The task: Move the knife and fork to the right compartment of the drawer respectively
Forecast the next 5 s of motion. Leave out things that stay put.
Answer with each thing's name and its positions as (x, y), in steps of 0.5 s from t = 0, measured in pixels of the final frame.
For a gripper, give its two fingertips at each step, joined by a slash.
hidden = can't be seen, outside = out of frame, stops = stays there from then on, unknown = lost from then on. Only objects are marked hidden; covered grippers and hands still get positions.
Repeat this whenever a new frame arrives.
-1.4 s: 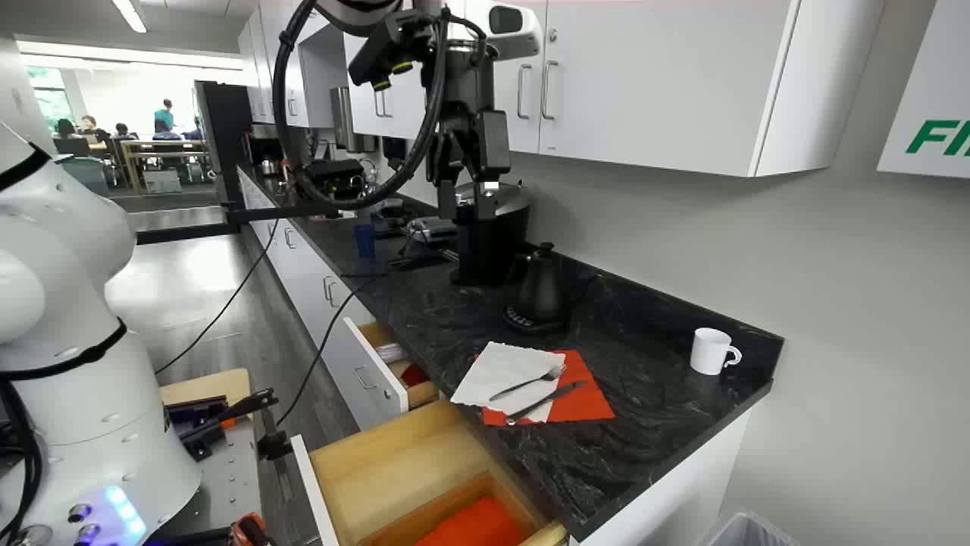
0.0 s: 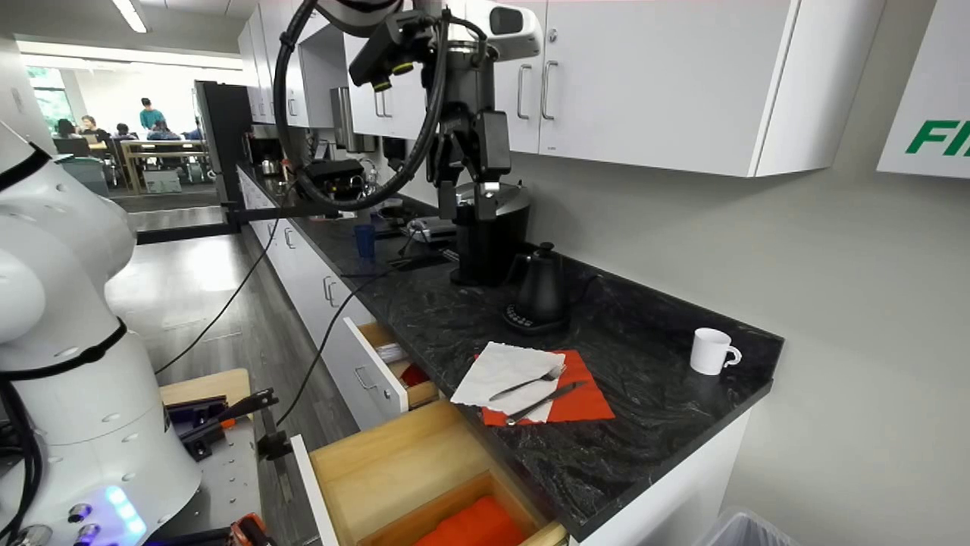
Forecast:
gripper: (487, 219)/(452, 219) (515, 209)/(469, 211) (539, 254)/(491, 249) (542, 300)/(493, 291) (540, 306)/(491, 296) (532, 326)/(485, 313) (514, 390)/(476, 367) (542, 385)/(506, 366) (546, 390)/(512, 371) stops

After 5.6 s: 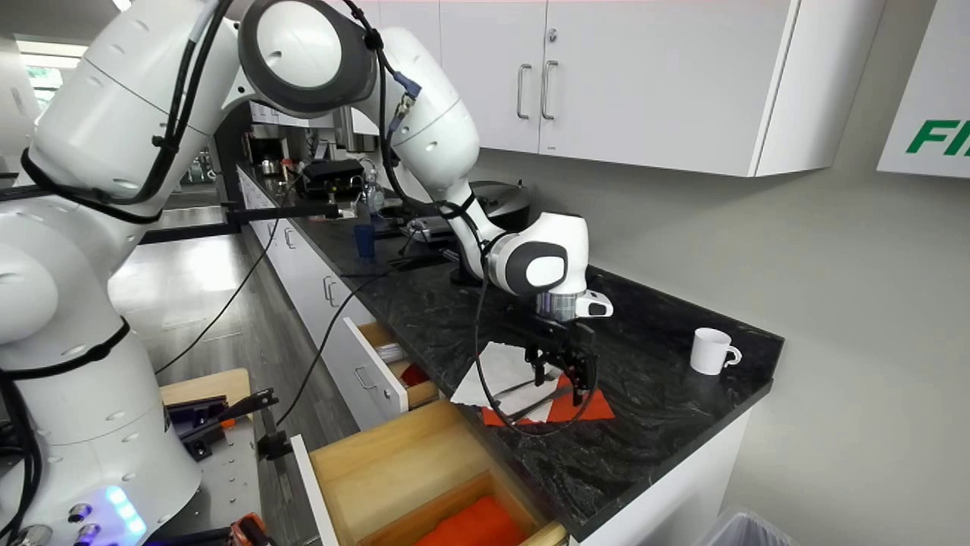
gripper: (578, 403)/(542, 386) (594, 407)/(559, 389) (584, 398)/(550, 379) (574, 407)/(542, 386) (560, 409)/(530, 385) (544, 413)/(514, 388) (545, 414)/(514, 389) (536, 413)/(519, 399) (531, 407)/(527, 404) (534, 409)/(526, 403) (560, 415)/(534, 399)

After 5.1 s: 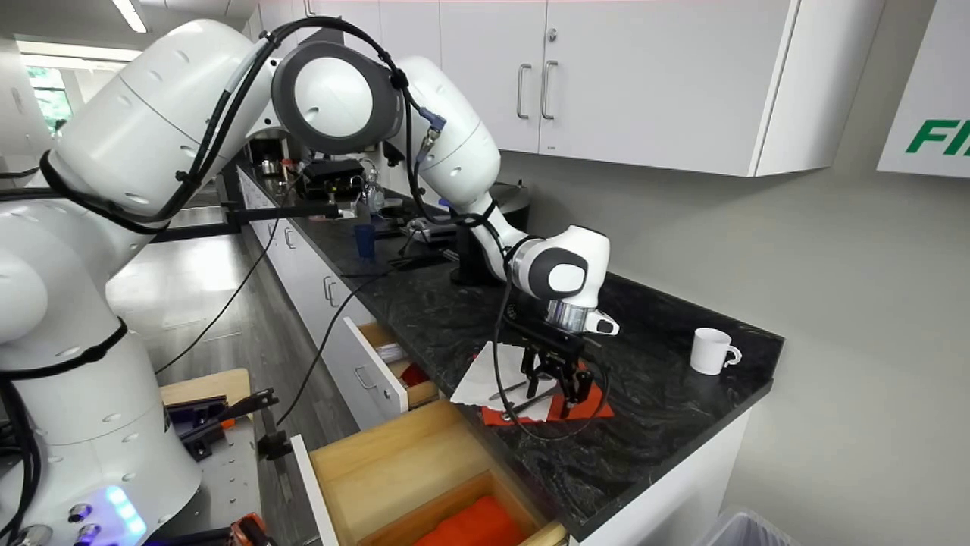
gripper: (564, 417)/(534, 400) (574, 417)/(537, 399) (577, 414)/(539, 398) (571, 403)/(533, 387) (569, 404)/(530, 389) (565, 410)/(526, 396) (564, 413)/(522, 400) (553, 413)/(512, 400) (556, 411)/(516, 398) stops

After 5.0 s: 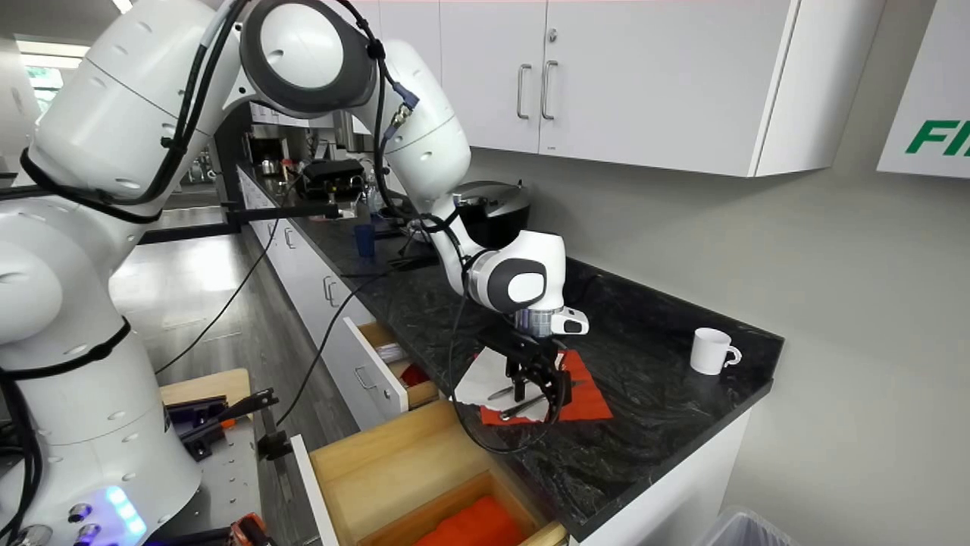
gripper: (554, 420)/(522, 402) (548, 415)/(517, 396) (544, 412)/(516, 391) (541, 410)/(524, 397) (544, 411)/(520, 393) (547, 411)/(518, 389) (552, 402)/(522, 381) (551, 402)/(522, 381) (550, 405)/(520, 384) (545, 407)/(523, 391) (537, 404)/(530, 399)

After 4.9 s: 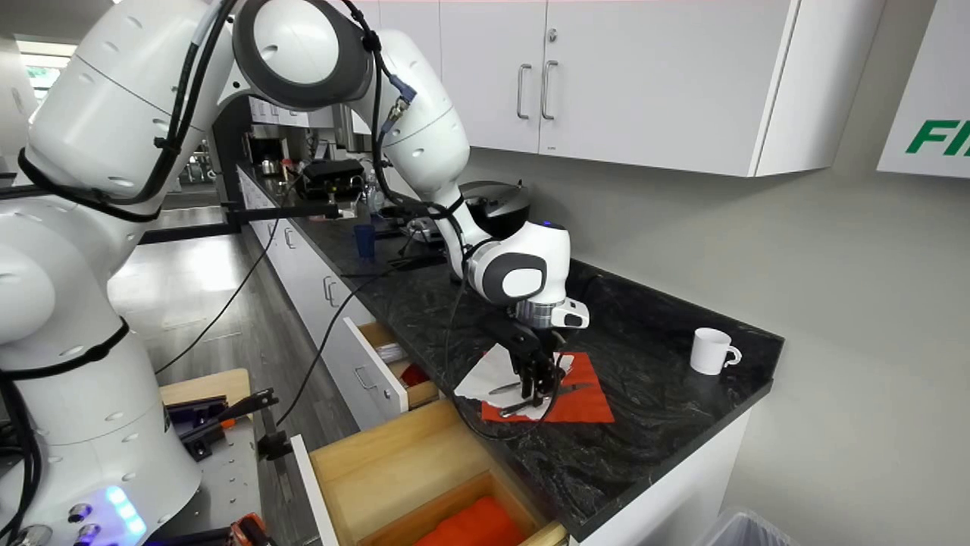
metal table knife: (541, 397) (540, 396) (540, 396) (540, 396) (540, 394) (540, 391) (537, 393) (511, 411) (466, 437) (439, 465) (447, 485)
gripper: (539, 405)/(528, 397) (535, 401)/(534, 400) (538, 404)/(530, 398) (537, 406)/(526, 399) (533, 405)/(529, 402) (537, 395)/(532, 391) (534, 399)/(529, 396) (503, 423)/(498, 419) (460, 449)/(455, 444) (415, 479)/(410, 472) (439, 495)/(434, 489)

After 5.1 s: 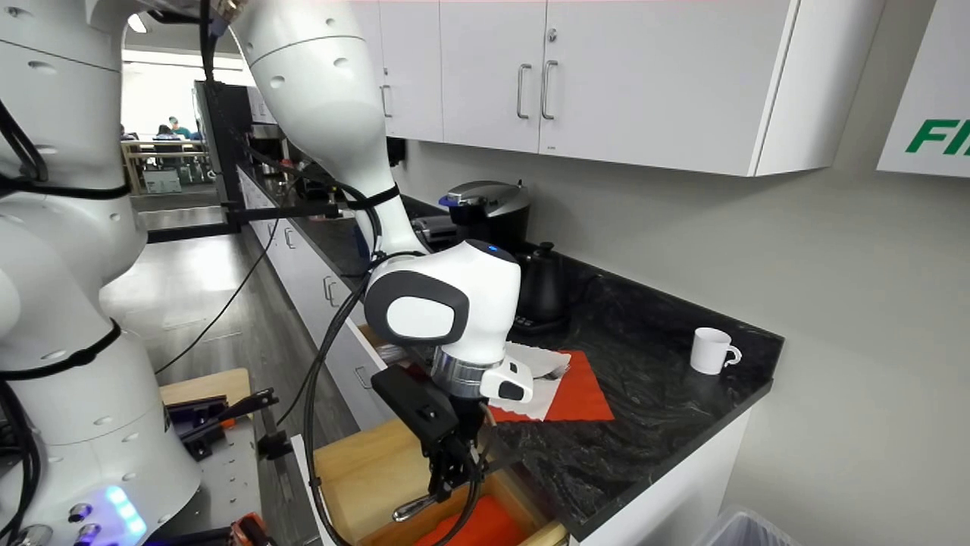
metal table knife: (449, 490) (458, 500) (462, 490) (457, 490) (432, 489) (451, 530) (474, 542) stops
gripper: (442, 498)/(437, 492) (453, 507)/(447, 501) (458, 499)/(453, 493) (453, 500)/(448, 494) (428, 497)/(423, 491) (424, 508)/(412, 492) (459, 513)/(429, 479) (526, 429)/(484, 411) (545, 404)/(503, 391) (550, 396)/(509, 385) (550, 396)/(509, 385)

